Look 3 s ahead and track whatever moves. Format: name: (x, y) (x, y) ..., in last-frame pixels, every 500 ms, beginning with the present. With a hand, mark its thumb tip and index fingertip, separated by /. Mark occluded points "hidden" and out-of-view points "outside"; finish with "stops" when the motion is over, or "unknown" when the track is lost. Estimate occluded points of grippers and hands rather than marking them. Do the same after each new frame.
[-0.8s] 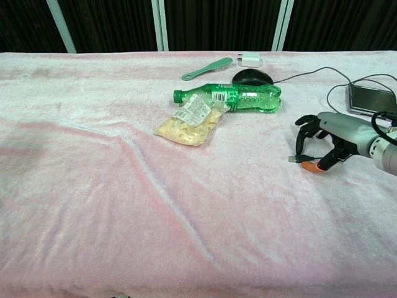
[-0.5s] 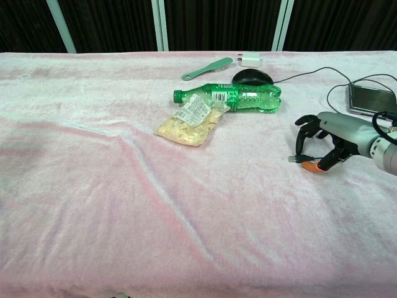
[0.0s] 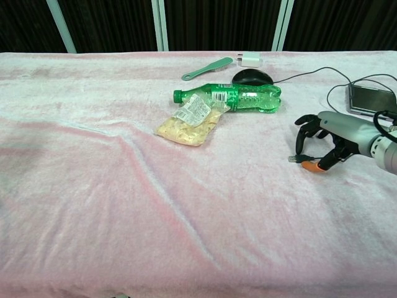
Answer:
black cable's USB plug: (301, 159) (301, 159) (301, 159) (300, 138) (298, 90) (310, 14) (337, 5)
five-fingered robot hand: (303, 164)/(298, 153) (301, 163)/(298, 155) (299, 163)/(298, 155) (298, 142)/(296, 135) (299, 92)/(297, 86) (313, 20)/(310, 9) (337, 7)/(335, 0)

